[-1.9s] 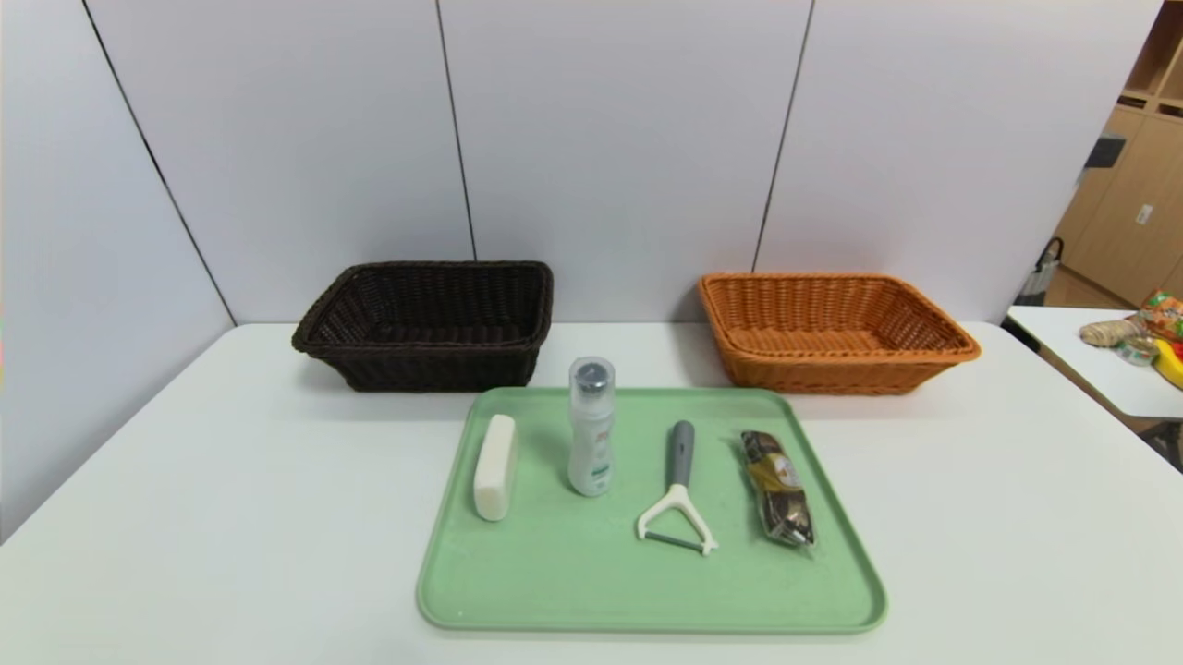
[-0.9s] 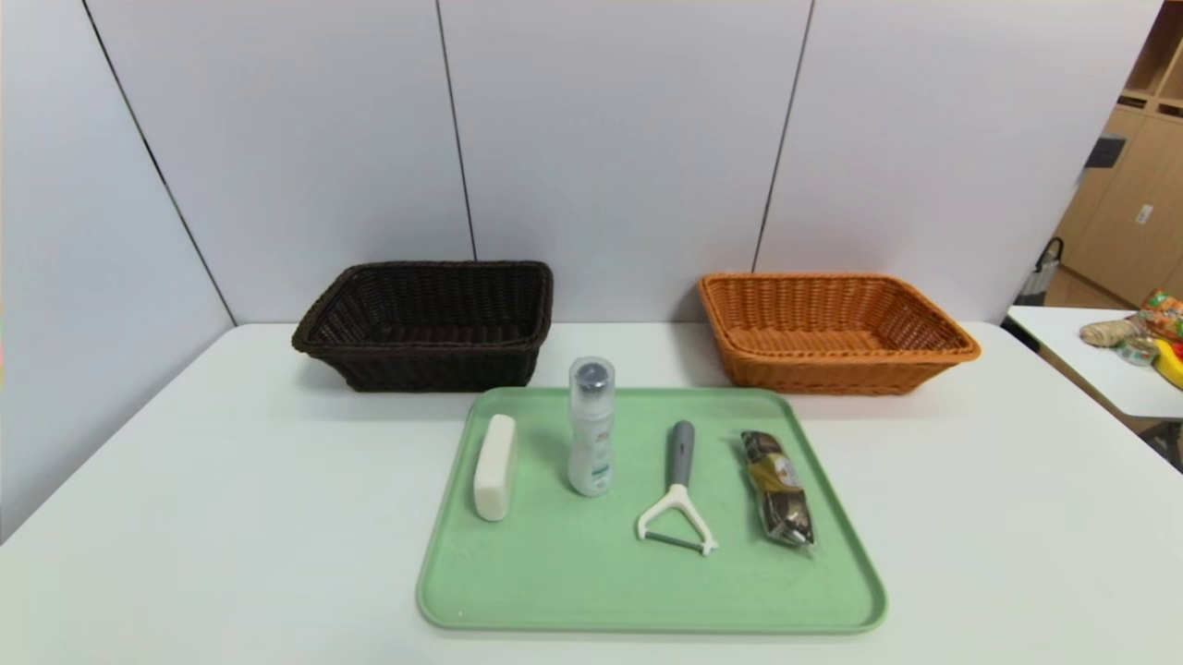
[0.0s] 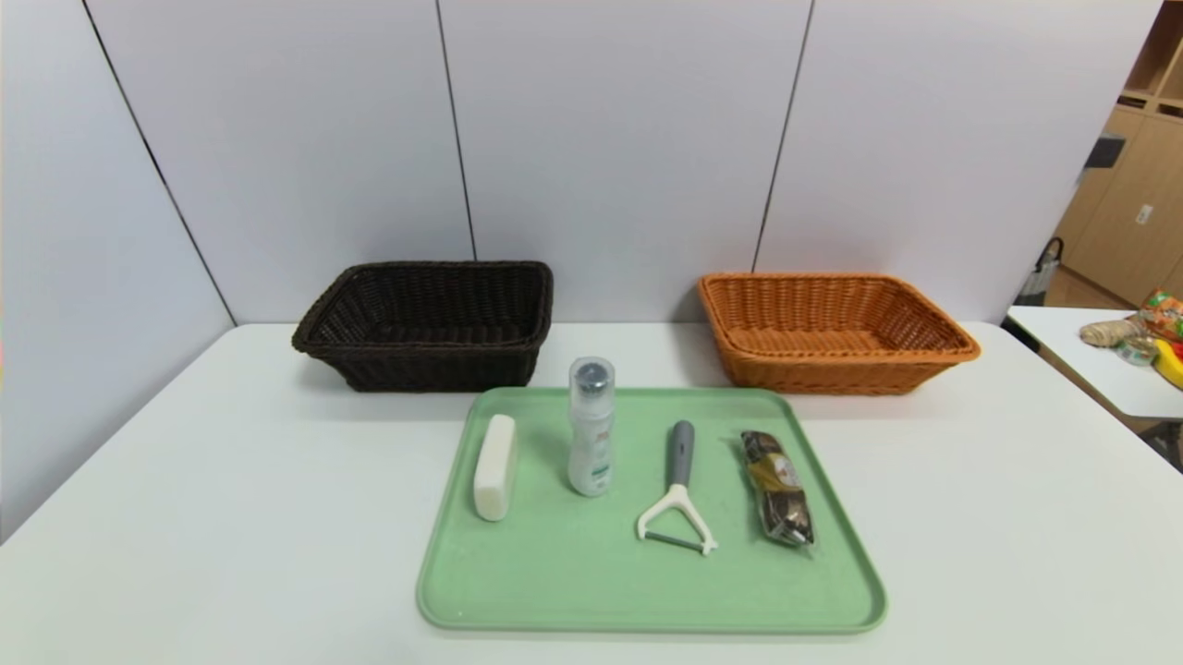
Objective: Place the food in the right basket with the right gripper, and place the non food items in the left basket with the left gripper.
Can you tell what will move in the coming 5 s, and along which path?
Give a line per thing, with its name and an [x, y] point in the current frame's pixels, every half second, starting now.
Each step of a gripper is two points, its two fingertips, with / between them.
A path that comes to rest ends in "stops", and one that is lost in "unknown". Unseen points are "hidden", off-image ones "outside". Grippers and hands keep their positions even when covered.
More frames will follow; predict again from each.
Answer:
robot's left gripper: outside outside outside/[92, 549] [139, 477]/[262, 479] [341, 441]/[459, 433] [440, 442]/[553, 442] [453, 455]/[559, 461] [452, 456]/[552, 460] [456, 459]/[553, 462] [456, 465]/[552, 468] [461, 468]/[555, 468]
robot's right gripper: outside outside outside [1061, 486]/[1176, 474] [939, 449]/[1038, 442] [897, 456]/[992, 451] [898, 461]/[993, 455] [905, 469]/[1001, 463] stops

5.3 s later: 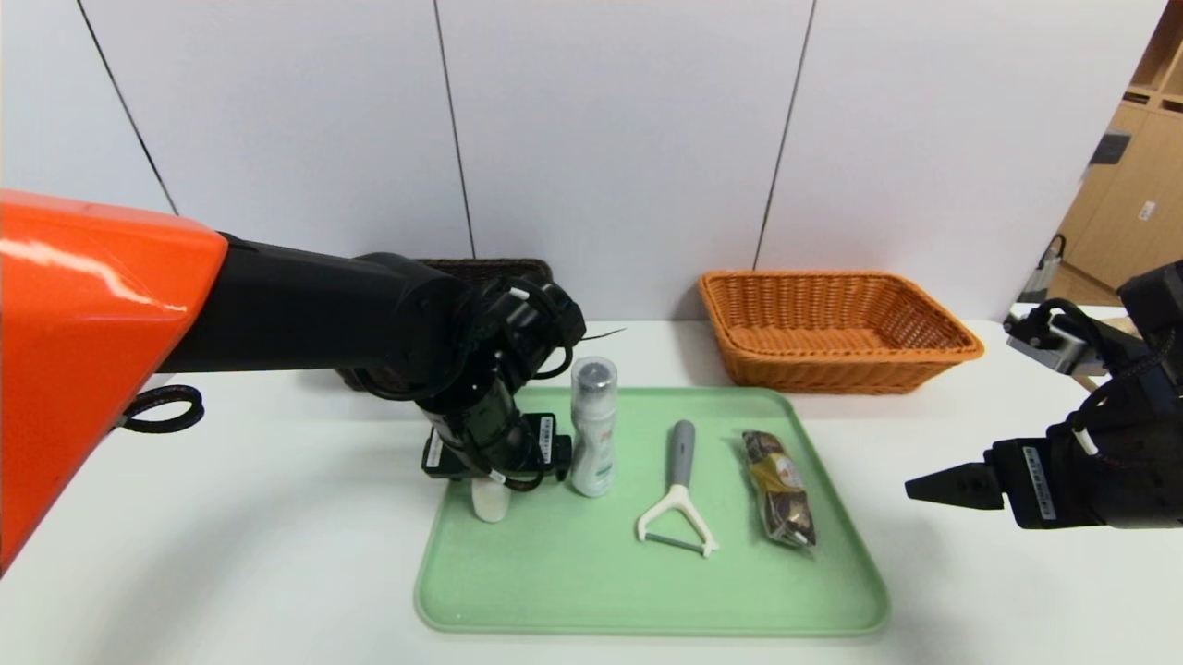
white soap bar: [494, 467] [494, 467] [494, 467] [495, 467] [484, 446] [440, 355] [397, 281] [378, 283] [384, 305] [387, 319] [383, 327]
robot's left gripper: [459, 469]/[553, 468] [457, 472]/[550, 471] [456, 474]/[547, 475] [482, 478]/[517, 478] [475, 457]/[502, 457] [431, 354]/[459, 355] [387, 274]/[412, 277] [368, 286]/[390, 287] [372, 307]/[401, 308] [349, 296]/[406, 297] [353, 267]/[430, 264]

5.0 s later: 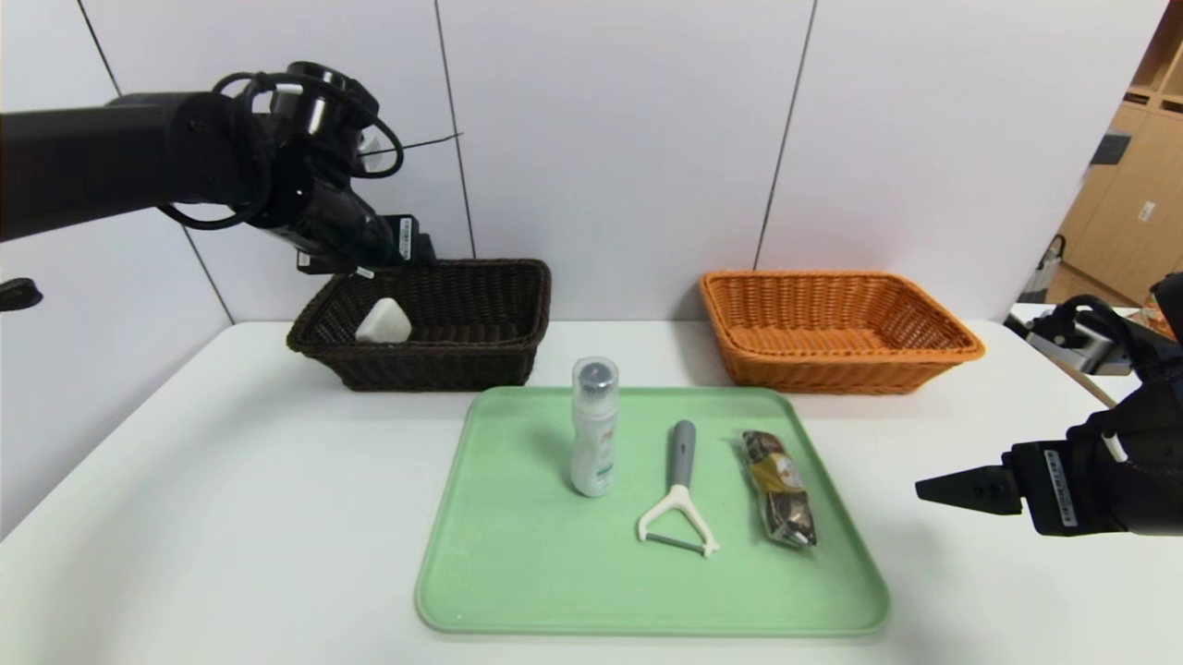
white bottle with clear cap: [591, 427] [591, 427] [591, 427] [591, 427] [591, 427] [591, 427] [591, 427] [592, 427] [587, 409] [570, 371] [521, 308]
robot's left gripper: [353, 267]/[430, 264] [356, 292]/[454, 276] [370, 404]/[466, 391] [465, 448]/[545, 460] [508, 447]/[576, 484] [535, 438]/[599, 480] [574, 408]/[639, 450] [595, 411]/[639, 440] [603, 415]/[625, 429] [579, 362]/[604, 375] [488, 244]/[513, 251]
robot's right gripper: [918, 476]/[1015, 468] [921, 476]/[1018, 468] [923, 481]/[1021, 473] [924, 482]/[1022, 473] [928, 485]/[1026, 476] [935, 496]/[1035, 487] stops

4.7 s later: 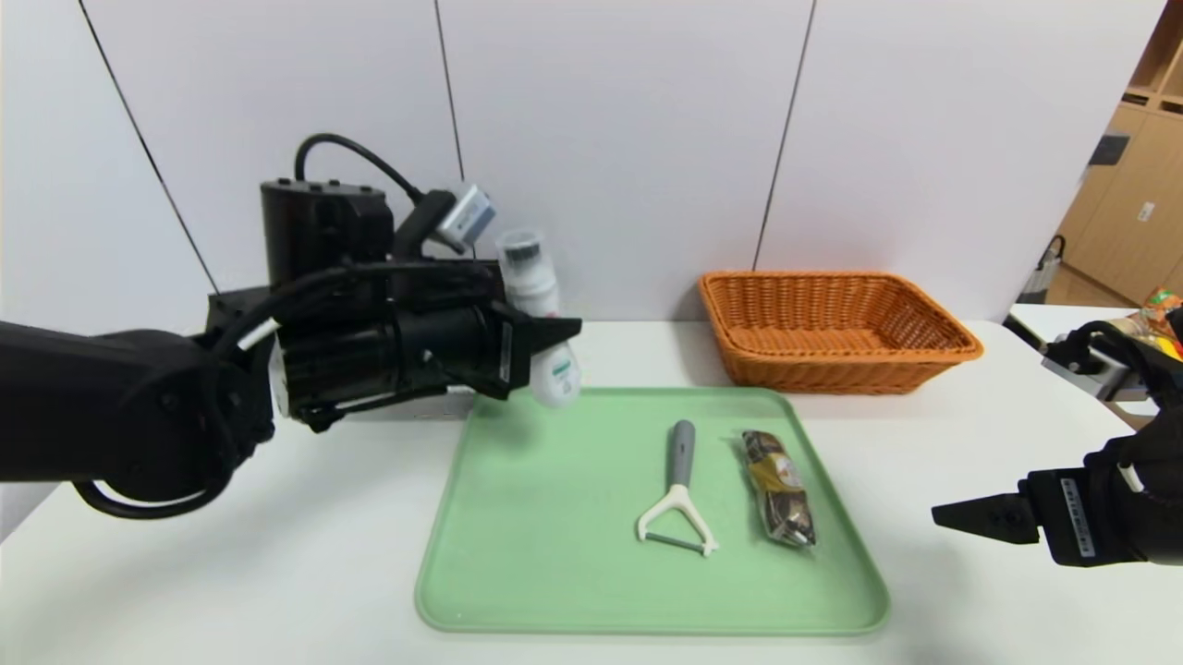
white bottle with clear cap: [538, 318] [506, 300] [475, 282] [445, 267] [438, 280] [436, 301] stops
robot's left gripper: [545, 309]/[571, 318] [459, 237]/[483, 245] [451, 247]/[473, 254] [447, 262]/[468, 268] [439, 274]/[459, 280] [432, 279]/[460, 287] [418, 273]/[465, 286] [384, 245]/[443, 259] [334, 229]/[404, 243] [313, 216]/[392, 226] [399, 282]/[482, 282]

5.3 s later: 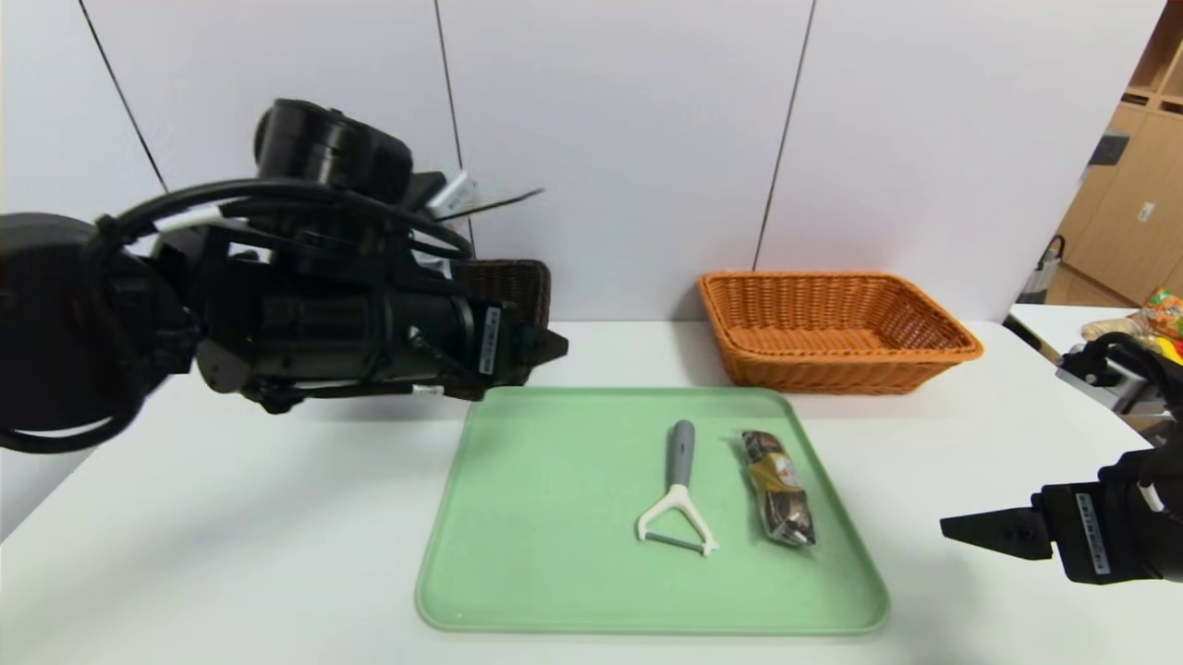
grey and white peeler: [677, 490] [677, 490] [677, 490] [677, 490] [677, 490] [677, 490] [664, 475] [650, 459] [546, 364] [444, 270] [446, 269]
robot's left gripper: [467, 329]/[560, 343] [545, 383]/[640, 409] [576, 405]/[671, 418] [592, 414]/[684, 419] [616, 434]/[706, 445] [618, 447]/[696, 459] [649, 454]/[664, 457] [639, 434]/[652, 435] [525, 303]/[539, 304] [462, 249]/[474, 252] [463, 235]/[472, 242]

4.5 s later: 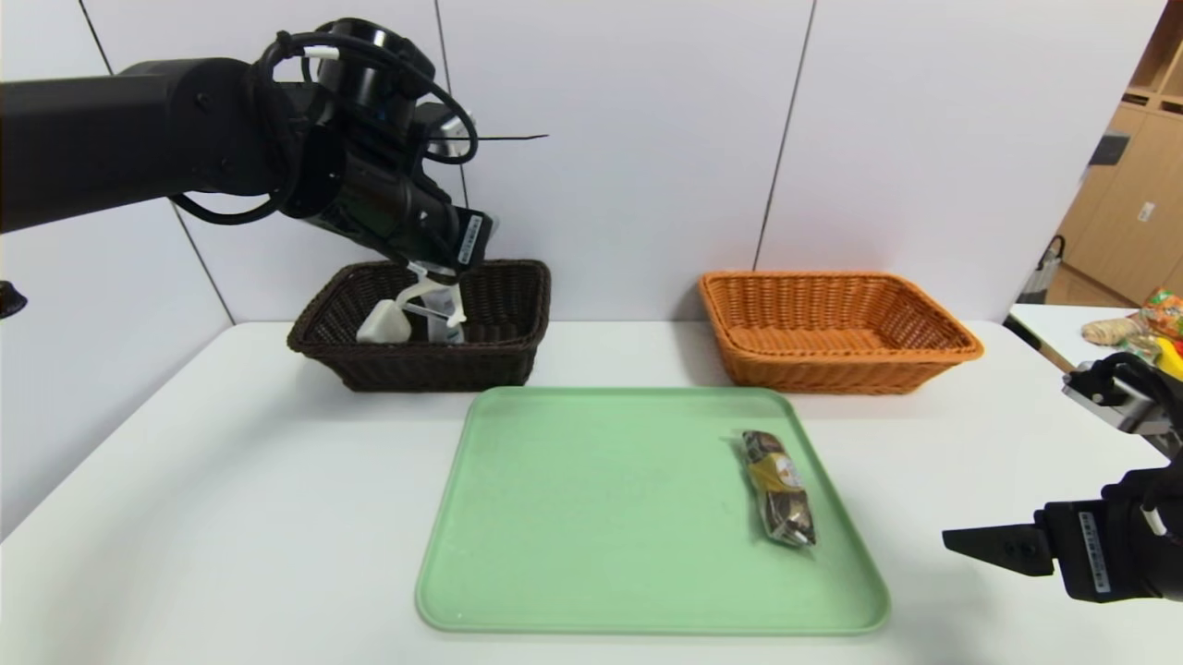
grey and white peeler: [444, 270] [446, 269] [448, 270] [457, 287] [470, 296] [473, 321] [475, 336] stops
robot's left gripper: [464, 251]/[476, 254] [463, 234]/[472, 240] [467, 253]/[475, 261] [475, 269]/[482, 277] [488, 274]/[495, 281] [479, 268]/[504, 295] [479, 228]/[527, 262] [446, 229]/[525, 238] [361, 328]/[459, 332] [350, 411]/[451, 426] [404, 386]/[495, 399]
robot's right gripper: [945, 523]/[1045, 513] [945, 530]/[1047, 520] [945, 533]/[1046, 523] [946, 532]/[1048, 523] [948, 535]/[1050, 525] [950, 534]/[1052, 525] [950, 528]/[1052, 519] [946, 504]/[1048, 496] [922, 466]/[1019, 456] [842, 445]/[932, 430] [786, 459]/[880, 446]

